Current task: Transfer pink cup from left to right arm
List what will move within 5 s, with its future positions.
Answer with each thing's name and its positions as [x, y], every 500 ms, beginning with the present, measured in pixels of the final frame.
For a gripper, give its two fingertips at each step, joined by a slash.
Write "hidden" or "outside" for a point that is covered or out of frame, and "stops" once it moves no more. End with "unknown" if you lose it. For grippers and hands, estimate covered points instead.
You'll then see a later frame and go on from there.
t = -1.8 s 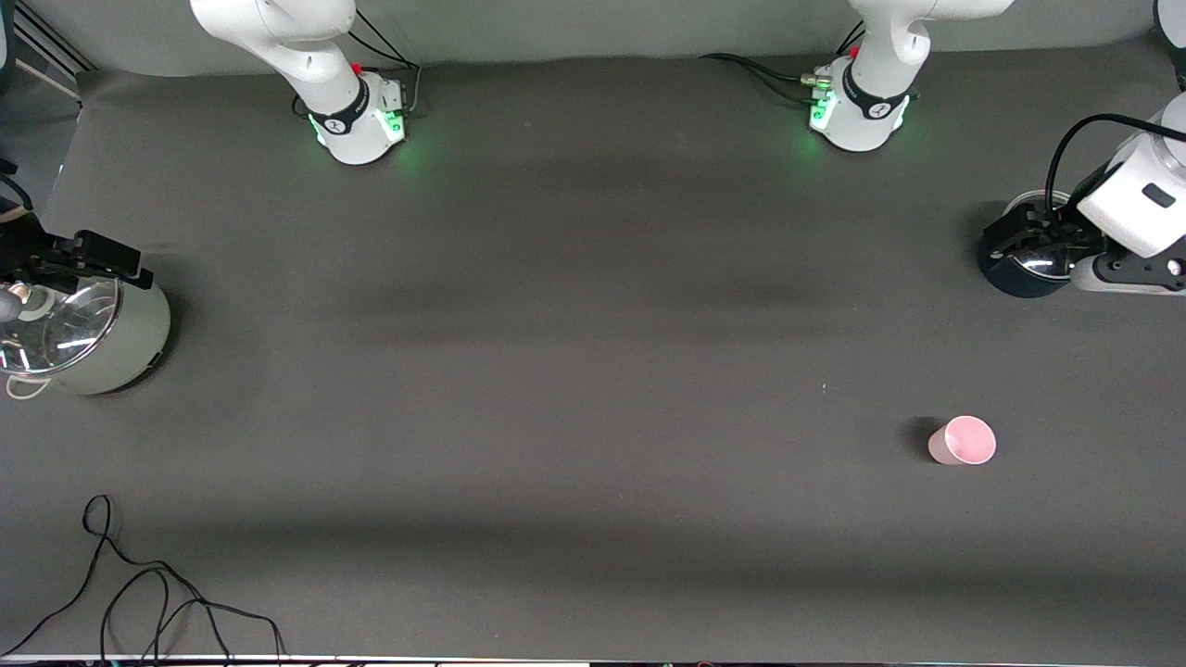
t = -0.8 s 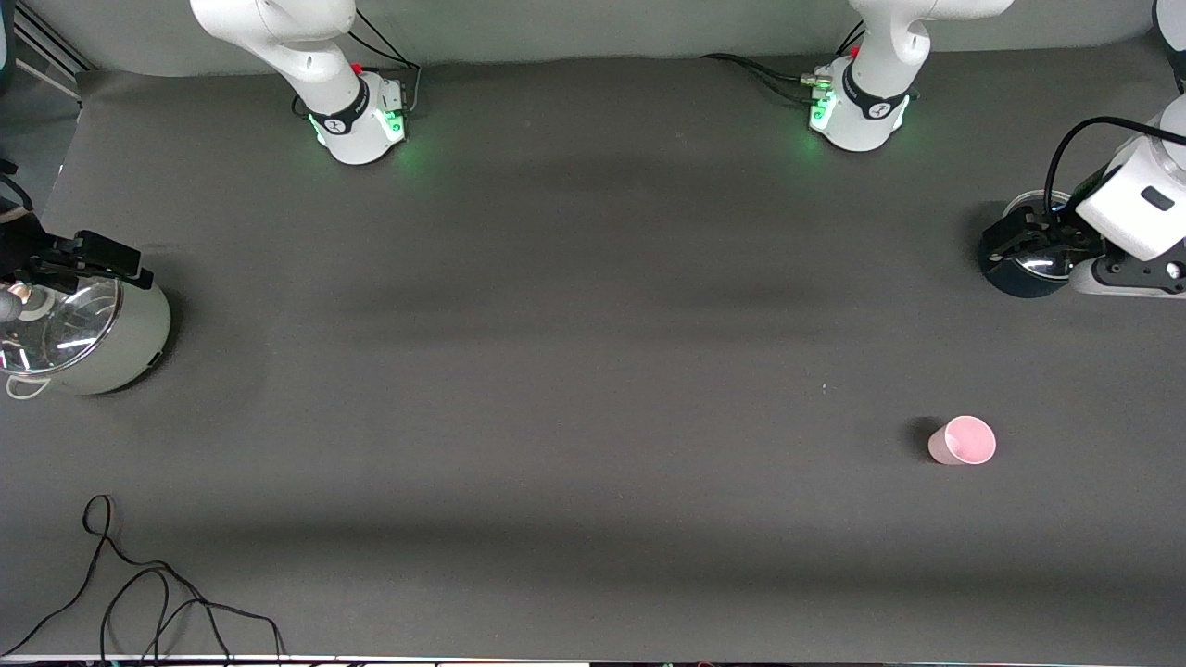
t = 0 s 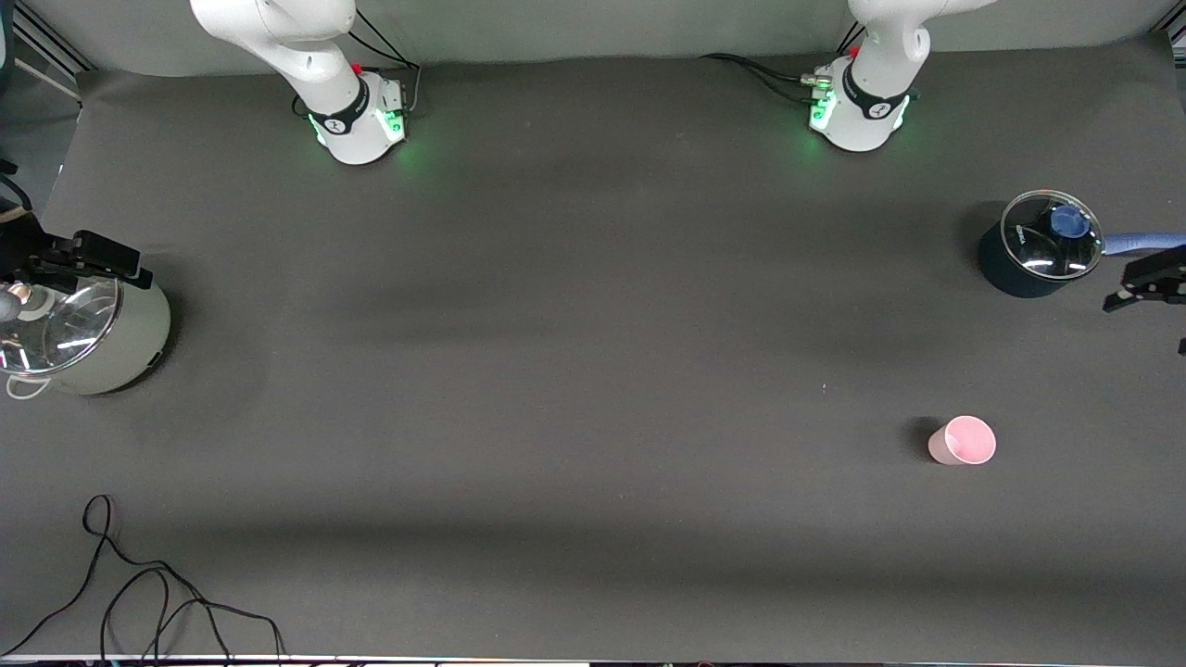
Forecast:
robot's left gripper: [1108, 308]/[1178, 349] [1118, 351]/[1163, 404] [1076, 379]/[1108, 431] [1022, 390]/[1050, 438] [1002, 403]/[1025, 453] [991, 409]/[1013, 459] [985, 412]/[1007, 461] [962, 416]/[983, 466] [943, 422]/[962, 472] stops

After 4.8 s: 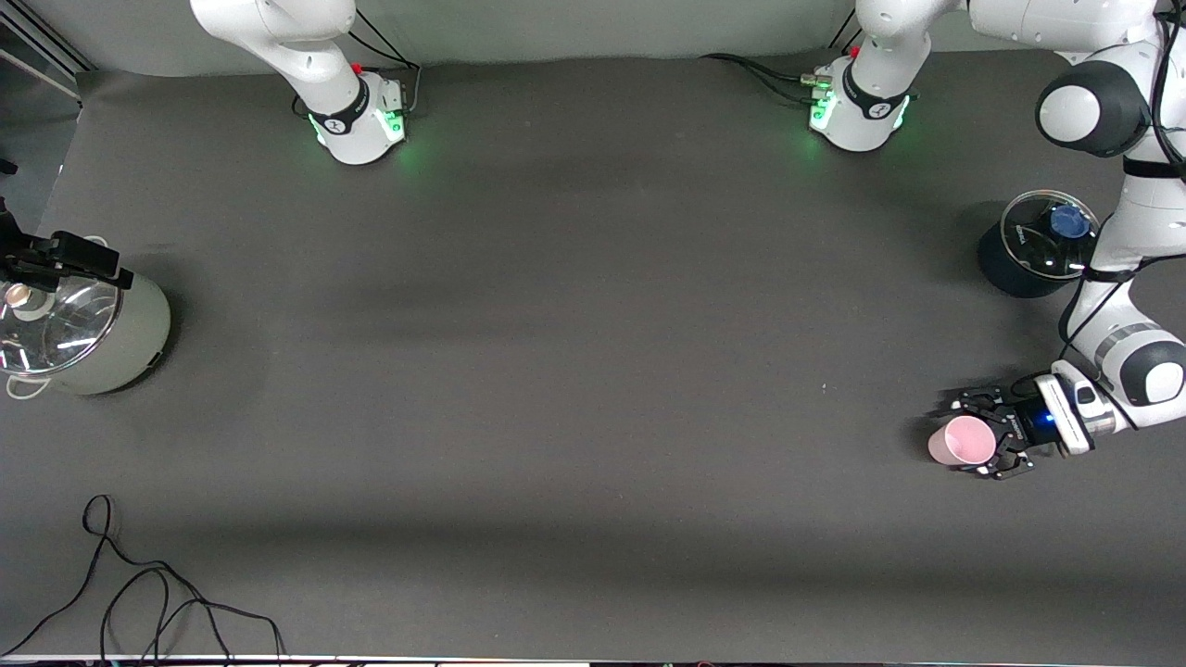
pink cup: [962, 441] [960, 438] [988, 449] [1006, 446] [902, 397] [777, 342] [651, 286] [632, 290] [614, 295] stops
robot's left gripper: [939, 419]/[959, 468] [937, 428]/[950, 462] [960, 436]/[975, 472] [981, 428]/[997, 468] [903, 386]/[924, 428] [738, 328]/[764, 369] [632, 278]/[656, 320] [590, 278]/[614, 320] [589, 290]/[613, 331] stops
robot's right gripper: [59, 285]/[127, 282] [59, 285]/[127, 282] [59, 285]/[127, 282] [59, 285]/[127, 282] [59, 285]/[127, 282] [59, 285]/[127, 282] [59, 285]/[127, 282] [59, 284]/[127, 282] [58, 284]/[127, 282] [81, 285]/[148, 281] [252, 256]/[316, 265]

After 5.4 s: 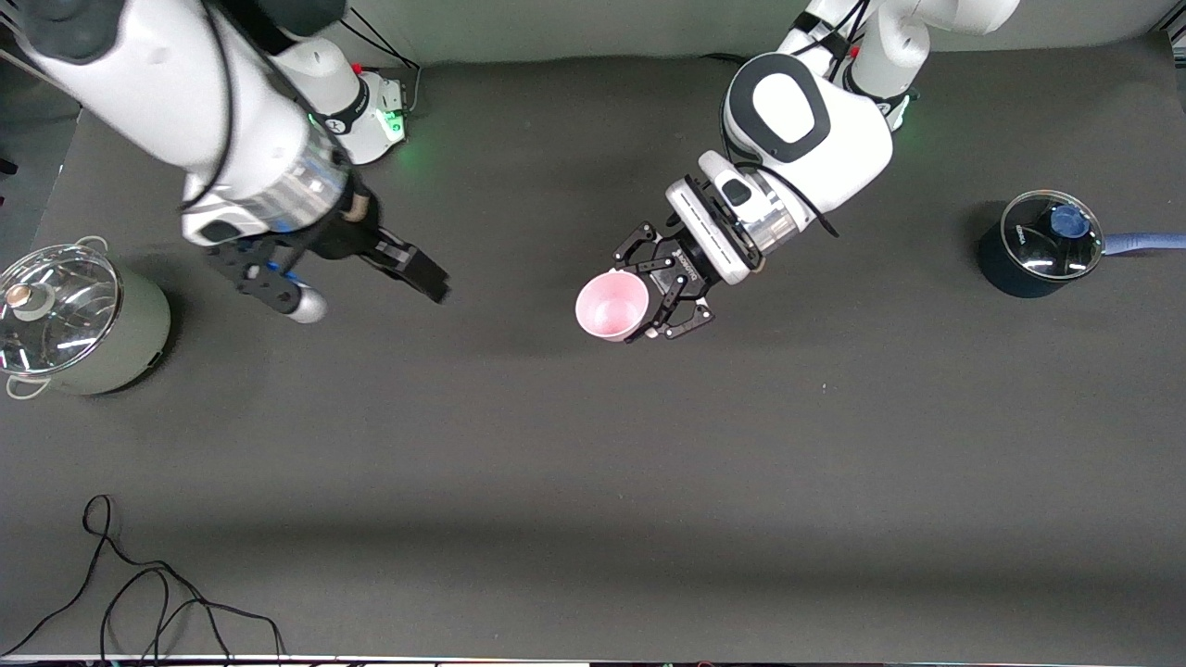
pink cup: [612, 306] [612, 306] [613, 306] [611, 304] [607, 302] [601, 302] [595, 302] [500, 283] [423, 297] [358, 329] [293, 361]
robot's left gripper: [596, 299]/[623, 339] [595, 298]/[622, 339] [596, 299]/[623, 339] [595, 298]/[622, 338] [593, 296]/[619, 336] [588, 292]/[614, 332] [592, 287]/[627, 340] [600, 290]/[641, 347] [703, 360]/[755, 413] [864, 355]/[898, 416] [971, 302]/[990, 363]
robot's right gripper: [384, 263]/[440, 294] [476, 274]/[523, 312] [534, 247]/[589, 277] [548, 259]/[602, 291] [569, 286]/[599, 304] [584, 295]/[588, 298] [580, 297]/[585, 300] [515, 286]/[520, 289] [327, 304]/[333, 305] [236, 344]/[242, 344] [273, 368]/[277, 368]

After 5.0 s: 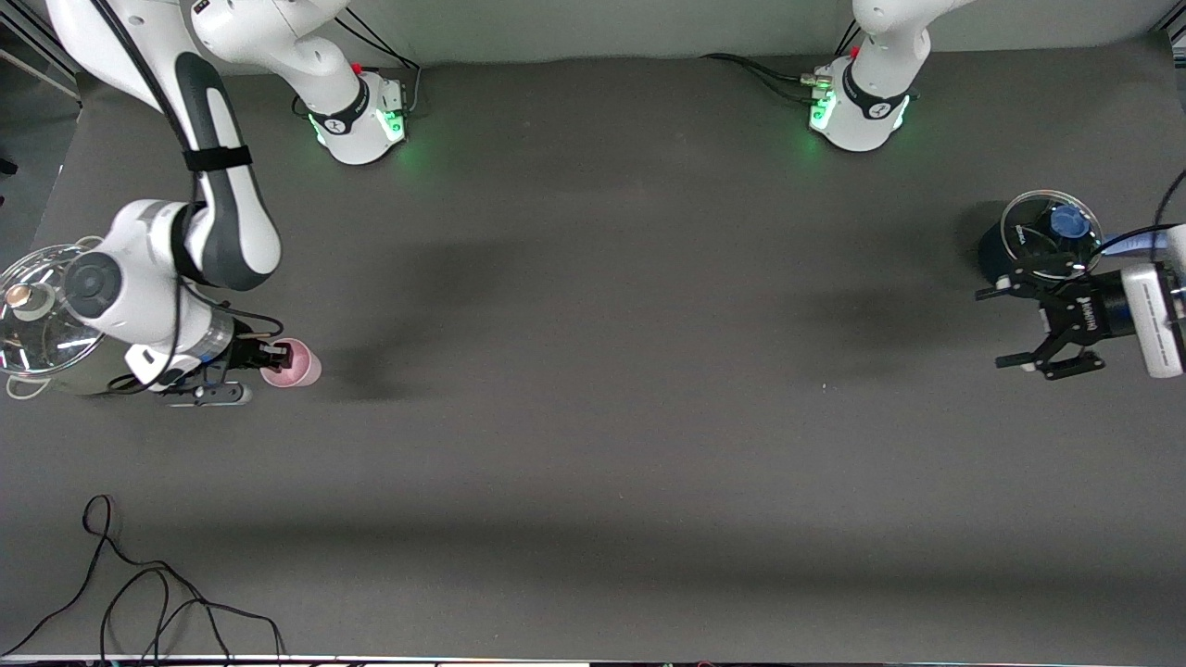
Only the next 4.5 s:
robot's left gripper: [975, 299]/[994, 361] [1024, 268]/[1060, 322] [1026, 257]/[1083, 298] [1014, 263]/[1089, 281] [998, 279]/[1079, 290] [1001, 285]/[1084, 294] [1003, 283]/[1086, 292] [991, 282]/[1071, 292] [1001, 280]/[1083, 289] [1004, 280]/[1087, 288]
robot's right gripper: [275, 368]/[279, 368] [285, 371]/[290, 371] [275, 375]/[305, 373] [236, 354]/[288, 347] [148, 298]/[210, 295] [83, 267]/[147, 270] [85, 267]/[149, 270] [82, 268]/[147, 269] [95, 261]/[159, 258] [93, 260]/[165, 257]

